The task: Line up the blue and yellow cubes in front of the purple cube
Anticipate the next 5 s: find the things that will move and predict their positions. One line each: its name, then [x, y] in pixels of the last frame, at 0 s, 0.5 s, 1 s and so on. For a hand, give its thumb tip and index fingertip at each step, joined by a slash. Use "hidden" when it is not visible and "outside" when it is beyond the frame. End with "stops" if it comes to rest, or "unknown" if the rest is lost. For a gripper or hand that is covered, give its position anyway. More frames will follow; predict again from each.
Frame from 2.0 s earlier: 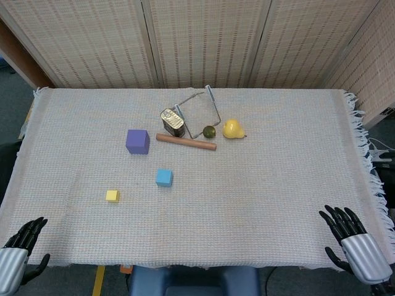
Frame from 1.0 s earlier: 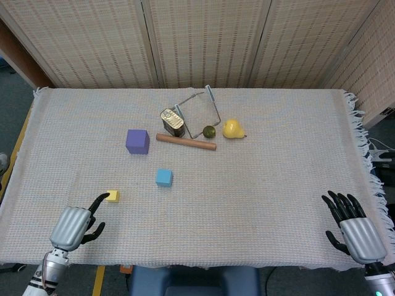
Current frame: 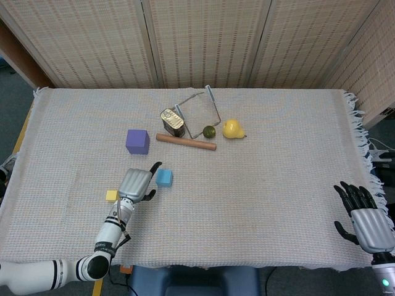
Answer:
blue cube: [164, 178] [164, 178] [165, 176] [144, 167] [136, 164] [137, 162] [136, 162] [136, 162] [136, 161] [136, 159] [135, 157]
left hand: [155, 190]/[162, 163] [157, 186]/[163, 165] [160, 183]/[165, 165] [140, 174]/[144, 156] [133, 170]/[136, 153] [134, 169]/[137, 151] [133, 170]/[138, 151] [133, 177]/[140, 165] [128, 183]/[135, 170] [128, 181]/[135, 167] [129, 179]/[136, 164]

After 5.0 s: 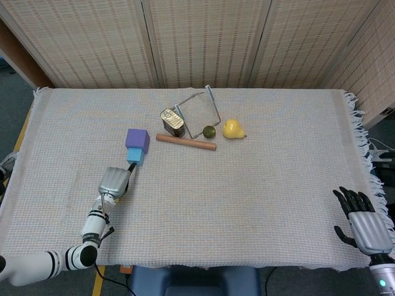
yellow cube: [113, 196] [114, 197] [113, 197] [113, 193] [126, 181] [134, 176] [135, 174] [135, 173] [135, 173] [135, 172] [135, 169]
left hand: [129, 179]/[136, 164] [120, 202]/[129, 179] [112, 206]/[116, 188] [112, 199]/[115, 185] [125, 186]/[129, 173] [133, 182]/[137, 169] [134, 179]/[138, 165] [135, 179]/[139, 163] [133, 189]/[139, 176] [130, 193]/[138, 179] [129, 190]/[136, 174]

